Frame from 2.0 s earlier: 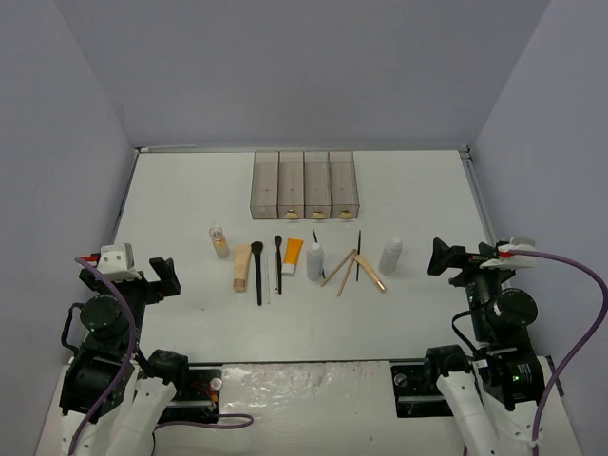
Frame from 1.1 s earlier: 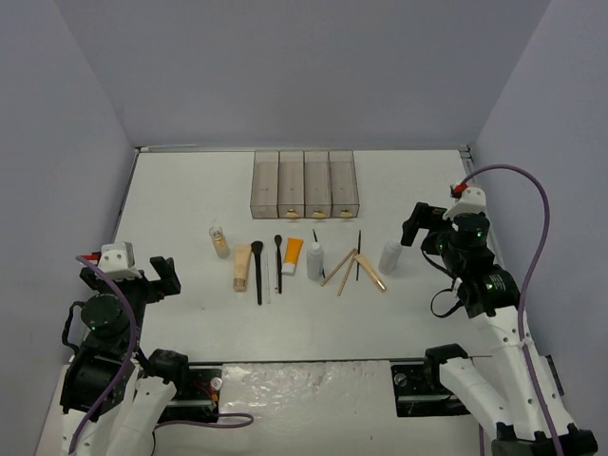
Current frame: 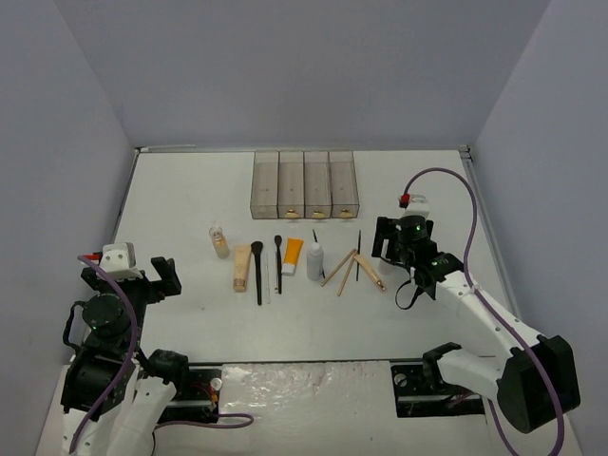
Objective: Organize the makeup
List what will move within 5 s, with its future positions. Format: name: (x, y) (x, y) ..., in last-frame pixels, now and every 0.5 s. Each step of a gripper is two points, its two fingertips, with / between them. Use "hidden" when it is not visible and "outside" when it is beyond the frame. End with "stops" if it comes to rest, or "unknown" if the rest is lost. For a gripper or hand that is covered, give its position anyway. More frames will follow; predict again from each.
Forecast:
white plastic bottle: (390, 256) (390, 256) (390, 255) (373, 180) (348, 154) (348, 156) (345, 159) stops
robot's right gripper: (377, 244)/(403, 246) (379, 245)/(399, 247) (384, 246)/(397, 247) (369, 177)/(382, 176) (338, 147)/(349, 143) (338, 152)/(348, 149) (336, 152)/(347, 150) (332, 155)/(349, 151) (330, 147)/(359, 139) (299, 227)/(326, 207) (300, 264)/(322, 247)

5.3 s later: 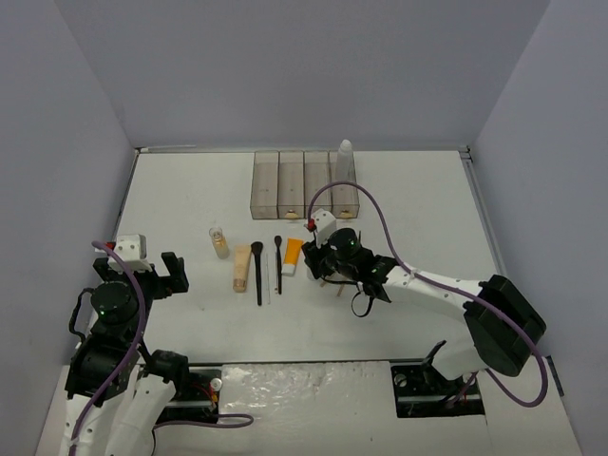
white plastic bottle: (314, 261) (315, 248) (350, 178) (350, 171) (345, 175) stops
robot's left gripper: (141, 262)/(181, 258) (142, 261)/(182, 258) (142, 261)/(182, 258) (143, 261)/(183, 258) (144, 261)/(183, 257) (144, 261)/(184, 257) (145, 261)/(184, 257) (146, 260)/(186, 257) (183, 250)/(217, 250) (201, 247)/(230, 248) (207, 238)/(228, 240)
robot's right gripper: (306, 262)/(318, 253) (310, 243)/(321, 236) (345, 160)/(358, 157) (343, 163)/(354, 161) (336, 172)/(347, 170) (338, 168)/(349, 166) (339, 171)/(349, 170) (331, 177)/(360, 172) (353, 182)/(385, 176) (362, 220)/(393, 211) (363, 222)/(394, 213)

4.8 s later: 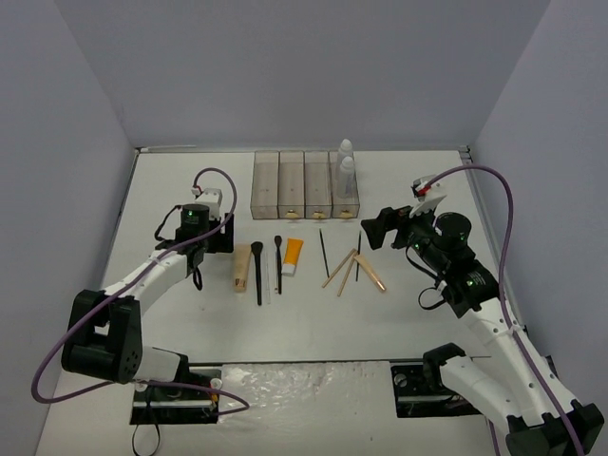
small foundation bottle with clear cap: (219, 242) (223, 236) (235, 212) (316, 185) (349, 190) (350, 190) (349, 195) stops
robot's left gripper: (205, 237)/(229, 239) (215, 239)/(224, 240) (232, 208)/(242, 209) (322, 179)/(331, 182) (346, 187)/(354, 191) (351, 181)/(359, 185) (345, 191)/(353, 195) (343, 190)/(351, 194) (345, 192)/(352, 195) (346, 194)/(356, 198) (338, 194)/(359, 201)
robot's right gripper: (363, 222)/(393, 213) (363, 222)/(394, 213) (366, 223)/(397, 213) (377, 224)/(410, 214) (379, 226)/(412, 216) (378, 228)/(411, 218) stops

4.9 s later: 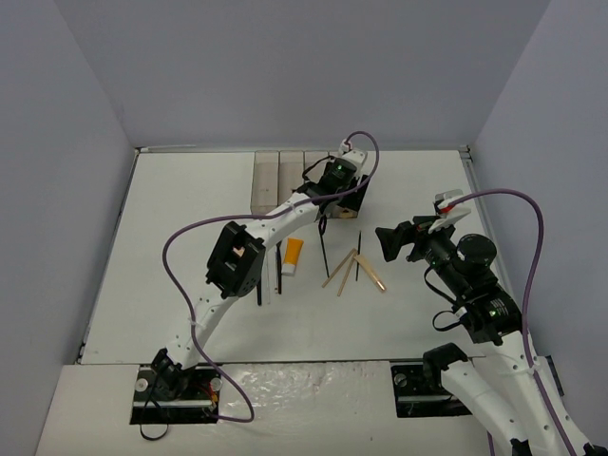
slim beige tube with gold cap: (371, 273) (371, 273) (371, 273) (370, 273) (370, 273) (353, 247) (329, 209) (315, 184) (322, 189) (321, 197) (321, 197)
robot's left gripper: (341, 192)/(360, 199) (323, 192)/(352, 202) (270, 191)/(304, 199) (192, 223)/(229, 226) (194, 244)/(228, 249) (193, 242)/(228, 248) (192, 243)/(227, 247) (187, 243)/(222, 247) stops
robot's right gripper: (377, 229)/(409, 220) (376, 230)/(409, 221) (363, 237)/(394, 233) (355, 264)/(384, 265) (357, 281)/(376, 281) (367, 280)/(368, 280) (328, 239)/(330, 238) (314, 178)/(316, 178) (317, 186)/(322, 185) (299, 194)/(320, 192) (283, 238)/(306, 237)

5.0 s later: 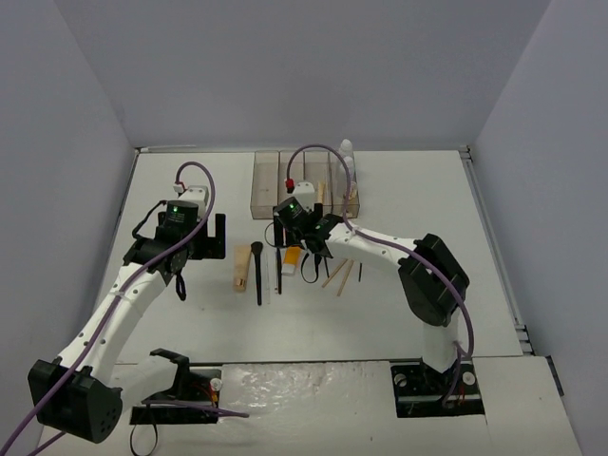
orange tube with white cap: (292, 256) (292, 256) (292, 256) (298, 236) (318, 168) (314, 198) stops
wide beige tube: (241, 267) (241, 267) (241, 267) (241, 267) (241, 267) (241, 267) (241, 267) (241, 267) (241, 267) (241, 260) (264, 191)
robot's left gripper: (185, 245)/(220, 246) (185, 245)/(220, 246) (185, 245)/(220, 246) (185, 246)/(220, 247) (188, 247)/(222, 249) (189, 248)/(224, 250) (205, 256)/(238, 257) (226, 269)/(257, 269) (229, 274)/(250, 274) (234, 277)/(242, 277) (259, 208)/(267, 207)
robot's right gripper: (282, 235)/(305, 234) (284, 252)/(304, 251) (293, 253)/(301, 253) (297, 234)/(302, 234) (313, 163)/(319, 163) (306, 181)/(325, 178) (307, 167)/(335, 164) (355, 211)/(388, 206) (372, 237)/(406, 230) stops

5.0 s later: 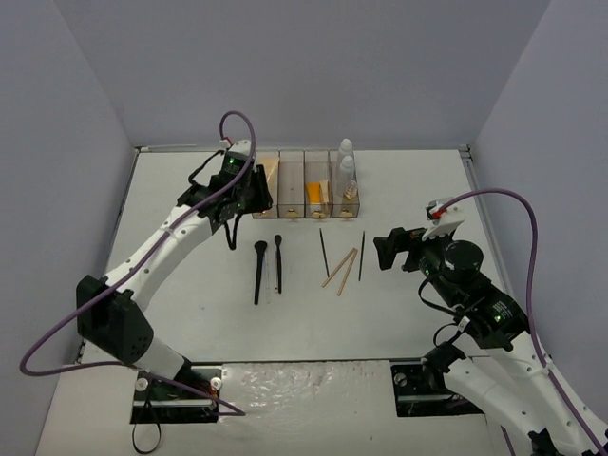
wide beige tube: (266, 184) (307, 173) (320, 167) (318, 177) stops
large black makeup brush: (258, 272) (258, 272) (258, 272) (258, 272) (258, 272) (258, 272) (256, 272) (255, 272) (255, 245) (254, 171) (264, 166)
robot's left gripper: (263, 203)/(271, 202) (306, 188)/(313, 187) (319, 181)/(326, 180) (314, 182)/(329, 179) (284, 191)/(307, 189) (236, 264)/(257, 264) (247, 269)/(262, 269) (253, 274)/(260, 274) (251, 264)/(254, 264) (255, 170)/(258, 169) (268, 174)/(271, 174)

